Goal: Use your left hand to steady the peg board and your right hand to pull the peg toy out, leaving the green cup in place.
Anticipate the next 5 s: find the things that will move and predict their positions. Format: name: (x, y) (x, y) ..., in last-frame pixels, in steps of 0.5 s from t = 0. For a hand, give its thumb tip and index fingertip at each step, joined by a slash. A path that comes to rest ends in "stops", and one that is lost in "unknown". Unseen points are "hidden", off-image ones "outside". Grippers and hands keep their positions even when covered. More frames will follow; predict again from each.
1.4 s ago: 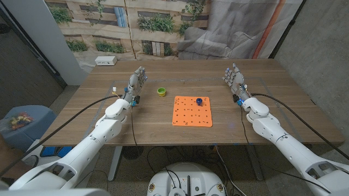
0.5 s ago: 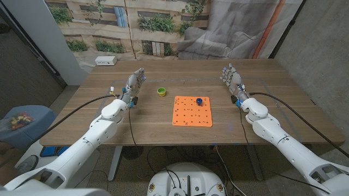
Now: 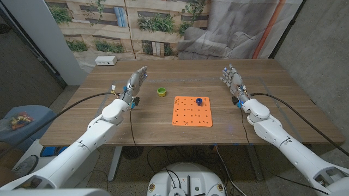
left hand: (145, 67)/(146, 68) (152, 70)/(153, 69) (159, 74)/(160, 70) (165, 81)/(165, 75) (171, 90)/(169, 82) (176, 99)/(175, 90) (180, 108)/(182, 98) (183, 115)/(186, 104) (184, 119)/(187, 108) (185, 123)/(188, 113) (185, 125)/(189, 114)

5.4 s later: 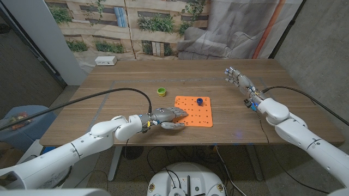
right hand: (230, 68)/(225, 71) (224, 70)/(223, 72) (218, 76)/(219, 72) (213, 83)/(215, 73) (211, 89)/(211, 77) (208, 94)/(208, 81) (205, 97)/(204, 85) (202, 99)/(202, 88) (201, 102)/(200, 90) (200, 103)/(199, 93) (200, 103)/(199, 94)

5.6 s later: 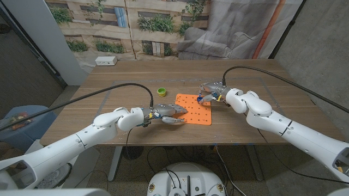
blue peg toy: (200, 100) (200, 100) (200, 99) (200, 99) (200, 98) (200, 98) (200, 97) (201, 97) (201, 96) (201, 94) (201, 92)
right hand: (199, 102)/(200, 95) (199, 102)/(200, 95) (199, 102)/(200, 95) (199, 101)/(200, 95) (199, 101)/(200, 94) (199, 100)/(200, 94) (199, 100)/(201, 94) (199, 99)/(201, 93) (199, 98)/(202, 92) (200, 96)/(202, 91) (200, 94)/(203, 88)

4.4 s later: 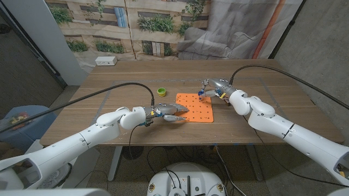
blue peg toy: (201, 94) (201, 92) (202, 90) (206, 87) (212, 85) (218, 85) (223, 87) (226, 88) (227, 89) stops
left hand: (187, 119)/(189, 111) (187, 119)/(189, 111) (187, 119)/(189, 111) (187, 119)/(189, 111) (186, 119)/(188, 111) (185, 120)/(187, 112) (184, 120)/(187, 112) (184, 120)/(186, 111) (183, 118)/(184, 110) (182, 115)/(184, 108) (181, 112)/(184, 105)
right hand: (200, 96)/(202, 91) (200, 95)/(202, 89) (201, 92)/(204, 86) (205, 89)/(207, 83) (211, 87)/(214, 82) (217, 87)/(220, 82) (222, 88)/(225, 83) (225, 90)/(228, 85) stops

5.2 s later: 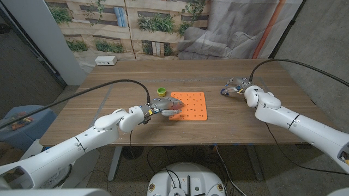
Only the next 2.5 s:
blue peg toy: (224, 92) (222, 95) (225, 97) (230, 99) (233, 99) (234, 98)
left hand: (181, 111)/(184, 104) (181, 108)/(183, 100) (181, 103)/(182, 96) (181, 97)/(179, 89) (177, 89)/(174, 81) (168, 83)/(165, 77)
right hand: (222, 91)/(226, 85) (221, 90)/(226, 82) (220, 88)/(225, 78) (222, 84)/(227, 75) (222, 79)/(228, 72) (224, 75)/(231, 70)

